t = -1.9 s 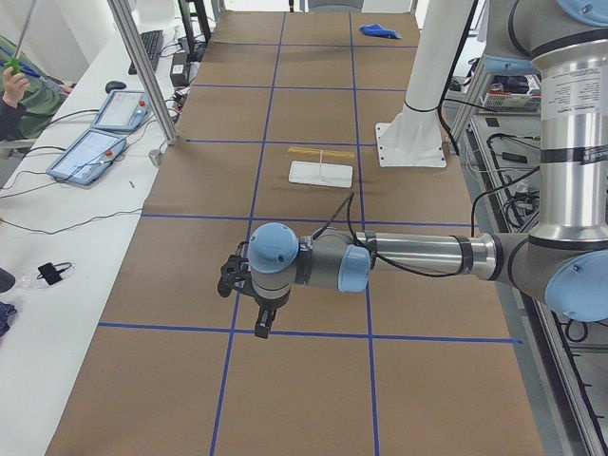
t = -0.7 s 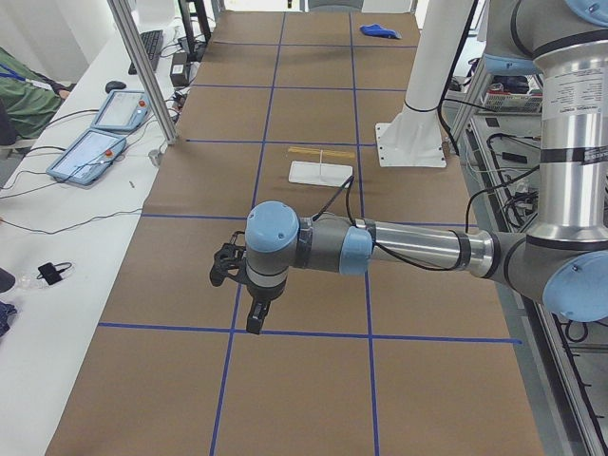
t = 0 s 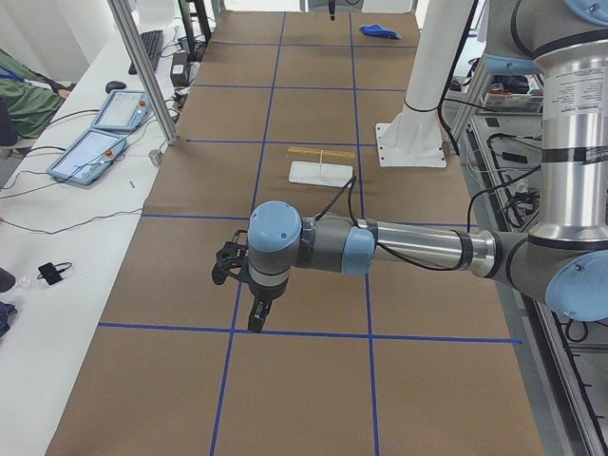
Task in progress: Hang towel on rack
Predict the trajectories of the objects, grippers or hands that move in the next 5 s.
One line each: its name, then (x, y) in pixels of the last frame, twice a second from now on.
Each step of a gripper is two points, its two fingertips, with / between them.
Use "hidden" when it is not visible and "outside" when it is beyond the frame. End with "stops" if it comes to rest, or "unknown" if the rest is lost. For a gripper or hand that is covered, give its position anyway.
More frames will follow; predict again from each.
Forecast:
blue towel: (380, 31) (380, 31) (380, 31) (380, 31) (380, 31) (380, 31) (380, 31) (380, 31) (379, 31) (378, 31) (351, 33)
robot's right gripper: (336, 15)/(336, 7) (359, 20)/(359, 13) (367, 24)/(366, 17) (369, 24)/(367, 17) (368, 24)/(366, 17) (367, 25)/(365, 18) (367, 26)/(366, 22) (367, 26)/(366, 22) (367, 25)/(366, 23) (364, 24)/(364, 24) (349, 23)/(349, 23)

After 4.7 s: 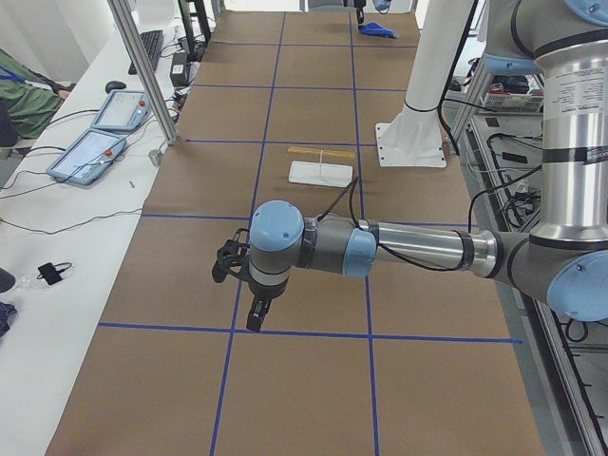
blue towel: (377, 30) (338, 34) (299, 38) (270, 45) (273, 64) (275, 82) (272, 82) (267, 78) (262, 77) (258, 76) hidden
robot's left gripper: (256, 324)/(269, 290) (256, 324)/(269, 290) (255, 323)/(269, 289) (233, 297)/(251, 267) (208, 249)/(228, 223) (212, 211)/(230, 190) (233, 172)/(235, 148) (249, 140)/(234, 120) (253, 118)/(231, 106) (264, 109)/(243, 98) (267, 102)/(247, 92)
robot's right gripper: (361, 24)/(361, 24) (339, 21)/(339, 21) (297, 17)/(296, 17) (266, 18)/(265, 18) (255, 26)/(255, 26) (266, 49)/(265, 49) (272, 63)/(272, 62) (263, 58)/(263, 58) (256, 55)/(256, 55) (254, 54)/(254, 54) (258, 61)/(258, 61)

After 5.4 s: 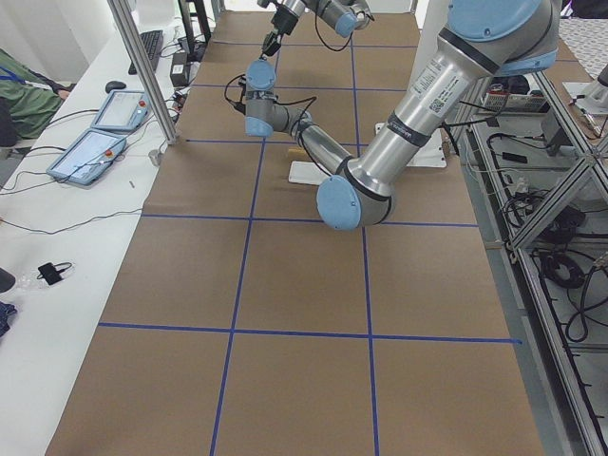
blue towel: hidden hidden hidden hidden (306, 115) (311, 125) (316, 135) (315, 141) (312, 142) stops
robot's left gripper: (263, 99)/(252, 92) (258, 96)/(257, 96) (260, 97)/(259, 96) (277, 101)/(276, 101) (296, 110)/(296, 109) (306, 126)/(306, 126) (310, 140)/(303, 134) (301, 152)/(292, 143) (288, 168)/(272, 148) (257, 192)/(249, 166) (229, 229)/(233, 201)
robot's right gripper: (260, 64)/(260, 64) (263, 63)/(261, 61) (268, 54)/(267, 51) (261, 55)/(263, 47) (255, 55)/(257, 45) (251, 38)/(251, 27) (251, 21)/(248, 11) (252, 18)/(249, 7) (255, 14)/(253, 3) (265, 8)/outside (271, 8)/outside

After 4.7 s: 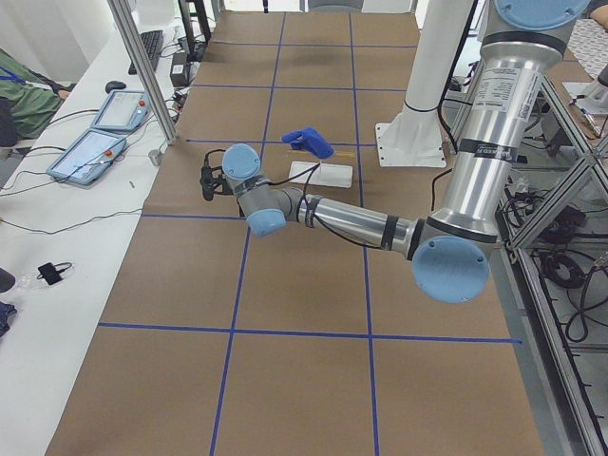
robot's left gripper: (247, 204)/(244, 177) (221, 244)/(230, 217) (217, 288)/(232, 262) (239, 315)/(250, 284) (257, 338)/(265, 302) (260, 328)/(265, 292) (249, 321)/(258, 286) (251, 326)/(261, 290) (257, 331)/(266, 295) (261, 334)/(270, 298) (261, 334)/(270, 299)
robot's right gripper: (269, 8)/outside (271, 8)/outside (272, 8)/outside (276, 5)/outside (296, 2)/outside outside outside stops

